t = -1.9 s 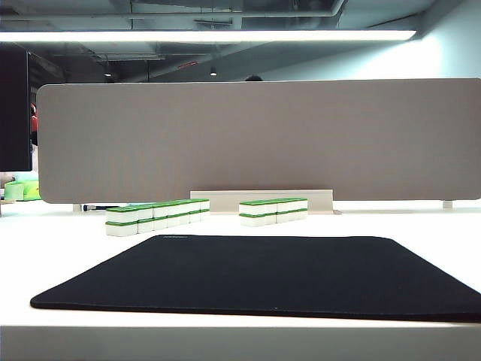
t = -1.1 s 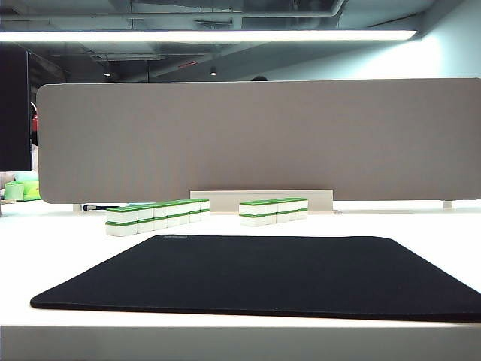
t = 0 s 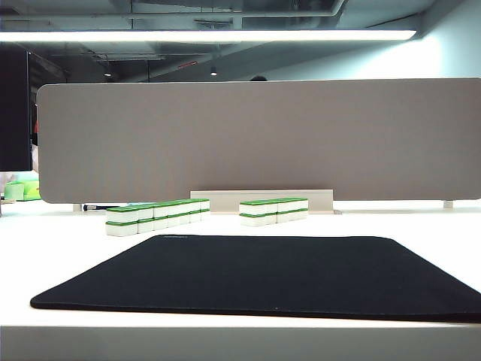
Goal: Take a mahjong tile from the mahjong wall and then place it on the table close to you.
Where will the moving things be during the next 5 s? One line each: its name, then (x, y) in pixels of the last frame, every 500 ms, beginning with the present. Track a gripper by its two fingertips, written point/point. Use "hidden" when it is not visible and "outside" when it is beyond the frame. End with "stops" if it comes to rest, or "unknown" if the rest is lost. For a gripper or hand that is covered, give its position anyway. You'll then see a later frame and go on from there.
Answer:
robot's left gripper: outside outside outside outside outside outside outside (20, 56)/(21, 55) (121, 67)/(121, 66) (155, 80)/(156, 80) (132, 85)/(139, 84)
robot's right gripper: outside outside outside (467, 60)/(467, 60) (400, 50)/(400, 50) (392, 58)/(392, 58) (392, 57)/(392, 57) (391, 57)/(391, 57) (391, 59)/(391, 59) (389, 57)/(389, 57) (393, 69)/(393, 69)

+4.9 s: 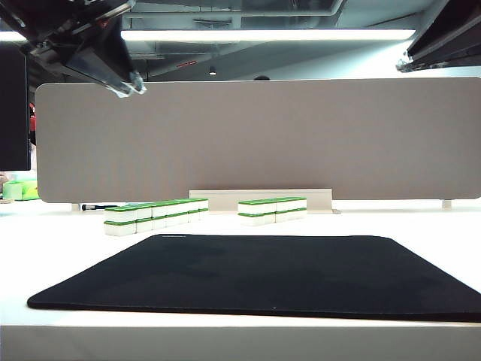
robot's left gripper: (132, 86)/(140, 84) (128, 83)/(135, 81) (113, 95)/(120, 94) (128, 116)/(135, 116) (93, 136)/(114, 136) (88, 173)/(119, 175) (99, 196)/(131, 200) (108, 200)/(139, 208) (109, 217)/(139, 226) (111, 221)/(135, 228) (116, 226)/(133, 232)

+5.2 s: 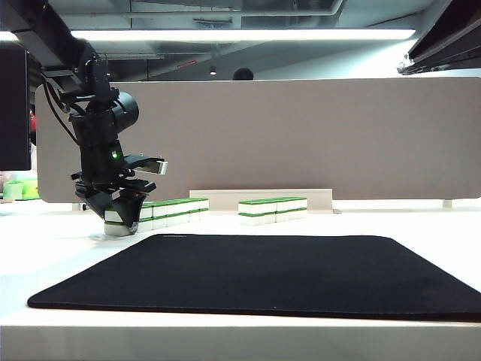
stack of two green and white mahjong tiles: (121, 222) (121, 215) (143, 194) (207, 196) (258, 203) (310, 221) (334, 243) (327, 245) stops
robot's left gripper: (115, 226)/(133, 232) (111, 227)/(127, 231) (139, 197)/(156, 199) (223, 203)/(237, 205) (254, 210)/(266, 213) (316, 233)/(328, 237) (332, 254)/(345, 263) (326, 261)/(345, 275) (272, 219)/(299, 228) (160, 148)/(182, 160) (138, 141)/(168, 146)
robot's right gripper: (393, 69)/(393, 69) (393, 69)/(393, 69) (393, 69)/(393, 69) (384, 60)/(384, 60) (380, 56)/(380, 56) (377, 47)/(377, 47) stops

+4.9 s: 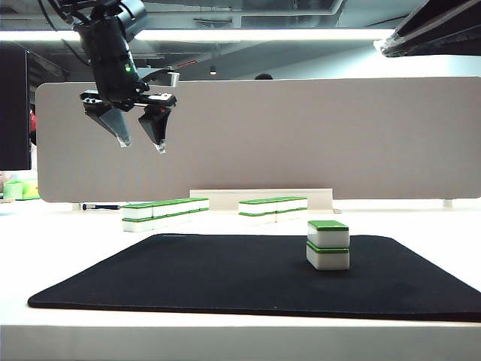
stack of two green and white mahjong tiles: (137, 219) (137, 219) (137, 219) (137, 219) (137, 219) (137, 219) (137, 219) (137, 219) (135, 188) (168, 175) (216, 177)
robot's left gripper: (135, 142)/(165, 148) (136, 171)/(170, 177) (133, 163)/(167, 166) (116, 191)/(149, 195) (122, 205)/(153, 211) (124, 218)/(154, 225) (129, 224)/(150, 228) (133, 224)/(148, 228) (133, 195)/(149, 197) (167, 186)/(180, 186) (219, 191)/(229, 190)

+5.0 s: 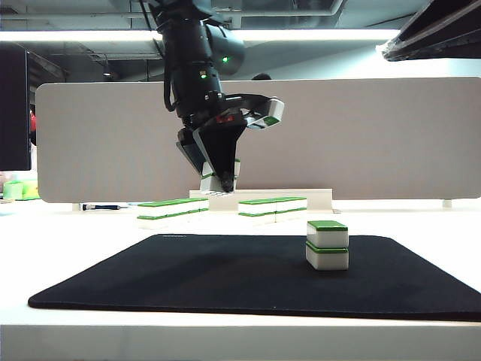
stack of two green and white mahjong tiles: (220, 177) (193, 124) (168, 91) (151, 63) (180, 66) (208, 115) (227, 172) (252, 195) (242, 213) (228, 214) (248, 213)
robot's left gripper: (220, 192)/(230, 191) (191, 141)/(200, 139) (159, 92)/(167, 88) (149, 84)/(159, 80) (196, 71)/(206, 62) (210, 135)/(221, 129) (224, 193)/(235, 189) (254, 215)/(265, 217) (254, 233)/(265, 236) (230, 229)/(241, 233) (240, 232)/(251, 233)

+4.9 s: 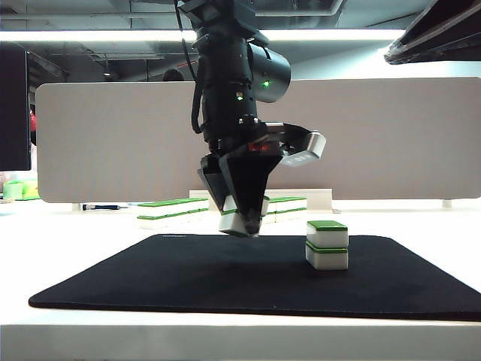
stack of two green and white mahjong tiles: (243, 214) (263, 208) (261, 205) (270, 202) (268, 202) (265, 189) (257, 196) (248, 215) (249, 216) (250, 215) (255, 212)
robot's left gripper: (242, 232)/(253, 232) (262, 224)/(274, 225) (261, 221)/(273, 222) (269, 216)/(282, 217) (268, 216)/(281, 217) (271, 196)/(283, 191) (261, 200)/(273, 195) (244, 246)/(257, 242) (251, 233)/(263, 229) (253, 233)/(265, 229) (259, 223)/(270, 228)

